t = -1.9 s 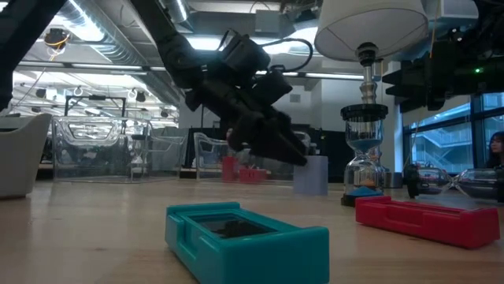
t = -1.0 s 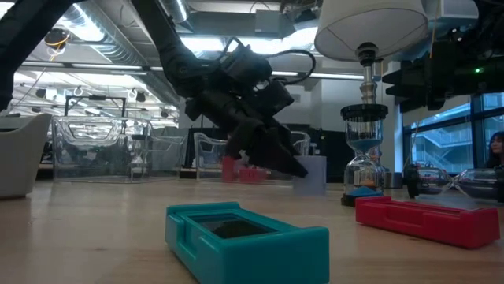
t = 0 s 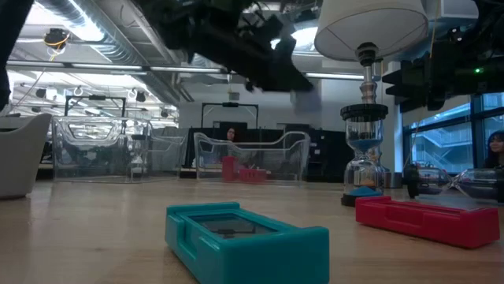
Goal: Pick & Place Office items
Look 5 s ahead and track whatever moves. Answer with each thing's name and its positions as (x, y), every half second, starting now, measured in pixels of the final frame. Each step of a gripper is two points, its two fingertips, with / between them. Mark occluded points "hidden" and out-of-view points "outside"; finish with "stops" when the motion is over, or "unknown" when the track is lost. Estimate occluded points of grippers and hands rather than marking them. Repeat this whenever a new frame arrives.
lavender rectangular sand timer: (306, 94) (266, 124) (247, 160) (241, 162) (239, 165) (238, 168) (238, 170) stops
robot's left gripper: (304, 90)/(310, 88) (264, 124)/(271, 124) (250, 150)/(257, 150) (240, 149)/(248, 150) (239, 151)/(247, 151) (238, 151)/(248, 152) (271, 115)/(279, 110) (244, 128)/(231, 124) (232, 123)/(215, 118) (184, 90)/(152, 80) (45, 68)/outside

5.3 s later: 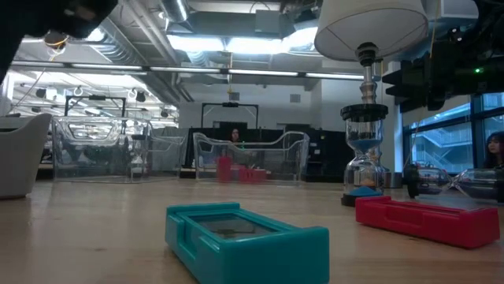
robot's left gripper: outside (8, 154)/outside (16, 144)/outside (47, 42)/(38, 38) outside outside outside outside outside outside (218, 74)/(175, 67)

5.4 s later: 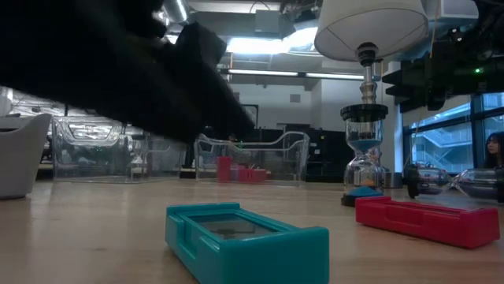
teal rectangular sand timer: (244, 245) (235, 221) (227, 197) (218, 173) hidden hidden hidden hidden hidden hidden hidden
robot's left gripper: (242, 130)/(189, 131) (254, 210)/(161, 255) (257, 211)/(186, 247) (249, 216)/(229, 229) (214, 120)/(203, 116) outside outside outside outside outside outside

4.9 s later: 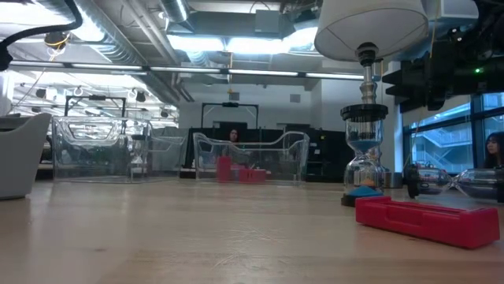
robot's left gripper: outside outside outside outside (158, 2)/outside (161, 21)/outside (136, 3)/outside (131, 2)/outside outside outside outside
robot's right gripper: (382, 81)/(386, 92) (382, 80)/(386, 92) (382, 81)/(386, 92) (382, 81)/(386, 92) (382, 81)/(386, 92) (382, 81)/(386, 92) (382, 82)/(388, 93) (382, 78)/(387, 95) (382, 74)/(386, 100) (383, 67)/(383, 94) (384, 55)/(378, 80)

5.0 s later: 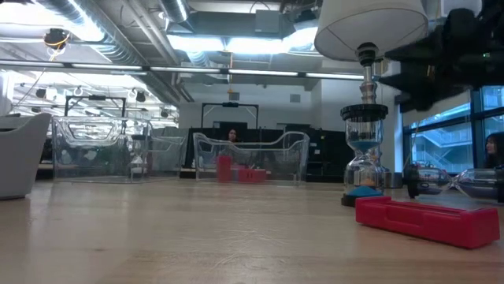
hourglass with orange sand: (365, 161) (365, 161) (365, 161) (365, 161) (365, 161) (365, 161) (365, 161) (347, 139) (288, 129) (216, 150) (201, 156)
robot's left gripper: outside (156, 10)/(157, 9) (163, 26)/(168, 27) (163, 35)/(166, 36) (161, 39)/(163, 39) (160, 41)/(161, 41) (159, 41)/(161, 42) (159, 41)/(161, 42) (159, 41)/(160, 43) (158, 44)/(157, 44) (157, 45)/(155, 45)
robot's right gripper: (384, 55)/(378, 80) (385, 29)/(373, 55) (356, 94)/(362, 108) (342, 118)/(355, 128) (341, 138)/(363, 145) (342, 148)/(364, 155) (351, 152)/(365, 157) (339, 138)/(352, 143) (274, 114)/(287, 119) (190, 136)/(204, 142) (182, 139)/(197, 144)

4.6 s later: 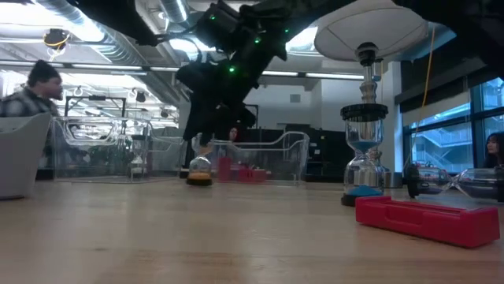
hourglass with blue sand: (364, 155) (364, 155) (364, 155) (364, 155) (364, 155) (364, 155) (369, 153) (378, 156) (378, 156) (366, 155) (317, 151)
robot's left gripper: (158, 45)/(156, 45) (157, 45)/(155, 45) (154, 49)/(151, 49) (150, 53)/(149, 52) (150, 53)/(148, 52) (148, 56)/(145, 53) stops
robot's right gripper: (185, 138)/(199, 143) (182, 139)/(197, 143) (189, 108)/(210, 118) (278, 81)/(292, 87) (325, 39)/(334, 59) (319, 76)/(352, 87) (333, 108)/(358, 116) (345, 111)/(366, 115) (365, 133)/(382, 132) (373, 133)/(382, 133) (281, 128)/(297, 135)

